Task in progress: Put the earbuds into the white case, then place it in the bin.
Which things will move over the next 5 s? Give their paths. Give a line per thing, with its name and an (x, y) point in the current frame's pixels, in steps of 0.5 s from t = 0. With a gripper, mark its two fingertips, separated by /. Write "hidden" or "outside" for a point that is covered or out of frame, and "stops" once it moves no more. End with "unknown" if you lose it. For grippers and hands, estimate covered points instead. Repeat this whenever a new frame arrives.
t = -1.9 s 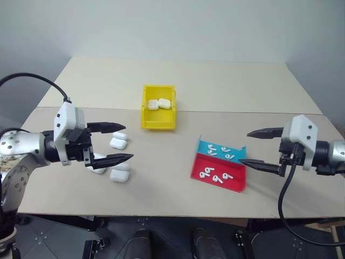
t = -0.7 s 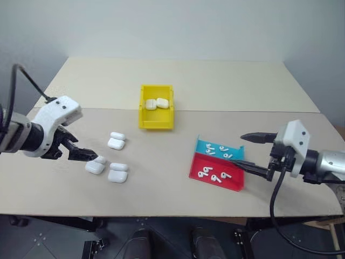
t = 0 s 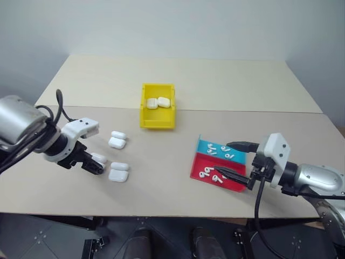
white earbud case: (96, 164) (96, 164) (96, 164) (79, 143) (120, 109) (162, 107) (172, 122) (175, 131) stops
left gripper: (103, 172)/(91, 157) (105, 171)/(91, 157) (104, 170)/(91, 159) (91, 151)/(76, 139) (133, 117)/(121, 104) (172, 119)/(163, 101) (180, 139)/(176, 113) (183, 149)/(180, 121) stops
right gripper: (213, 167)/(226, 145) (211, 169)/(225, 147) (211, 170)/(225, 147) (211, 168)/(224, 145) (214, 160)/(226, 136) (220, 161)/(230, 138) (230, 179)/(235, 156) (229, 182)/(233, 165) (229, 178)/(231, 168) (227, 177)/(229, 170) (227, 176)/(229, 170)

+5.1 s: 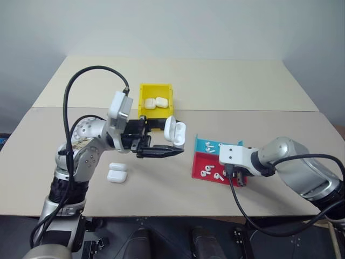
white earbud case: (175, 132) (177, 124) (186, 120) (193, 117) (198, 121) (200, 124) (198, 123) (198, 123) (198, 125) stops
white earbud: (227, 173) (221, 108) (204, 106) (196, 105) (202, 109) (207, 115) (203, 118) (203, 117) (203, 119) stops
left gripper: (184, 150)/(180, 122) (187, 142)/(182, 115) (194, 138)/(190, 113) (200, 136)/(196, 111) (207, 141)/(201, 115) (209, 143)/(203, 117) (206, 143)/(201, 116) stops
right gripper: (227, 175)/(229, 170) (217, 112)/(222, 106) (200, 109)/(205, 103) (191, 107)/(198, 101) (196, 112)/(203, 105) (201, 118)/(206, 110) (203, 124)/(208, 113) (219, 136)/(222, 120) (227, 148)/(226, 129) (222, 145)/(219, 135) (222, 147)/(220, 137)

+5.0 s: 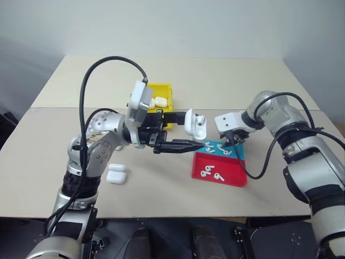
white earbud case: (196, 126) (196, 126) (195, 126) (195, 126) (194, 125) (192, 124) (195, 120) (196, 119) (195, 120) (204, 128) (207, 131)
white earbud: (201, 120) (200, 120) (199, 120) (199, 120) (199, 119) (197, 118) (200, 114) (200, 113) (200, 114) (208, 125) hidden
white earbud: (220, 147) (221, 146) (223, 146) (221, 144) (221, 141) (219, 123) (210, 115) (201, 116) (199, 125) (209, 132) hidden
left gripper: (205, 145)/(199, 118) (205, 146)/(199, 118) (205, 146)/(198, 118) (205, 145)/(198, 118) (204, 145)/(198, 117) (202, 143)/(196, 115) (204, 139)/(198, 113) (205, 138)/(199, 112) (204, 139)/(198, 113) (212, 145)/(208, 122) (212, 143)/(208, 121)
right gripper: (222, 147)/(220, 137) (220, 145)/(218, 136) (220, 147)/(219, 138) (219, 146)/(219, 139) (218, 143)/(220, 136) (217, 126)/(220, 119) (207, 119)/(211, 112) (197, 123)/(203, 114) (200, 144)/(205, 128) (204, 94)/(206, 91) (196, 119)/(198, 115)

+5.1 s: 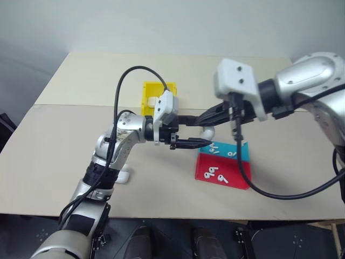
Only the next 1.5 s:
white earbud case: (207, 131) (183, 102) (163, 101) (161, 115)
left gripper: (212, 142)/(208, 121) (190, 112)/(181, 95) (168, 92)/(154, 80) (164, 84)/(143, 71)
right gripper: (194, 124)/(196, 120) (211, 91)/(213, 89) (215, 119)/(216, 117) (218, 127)/(219, 125)

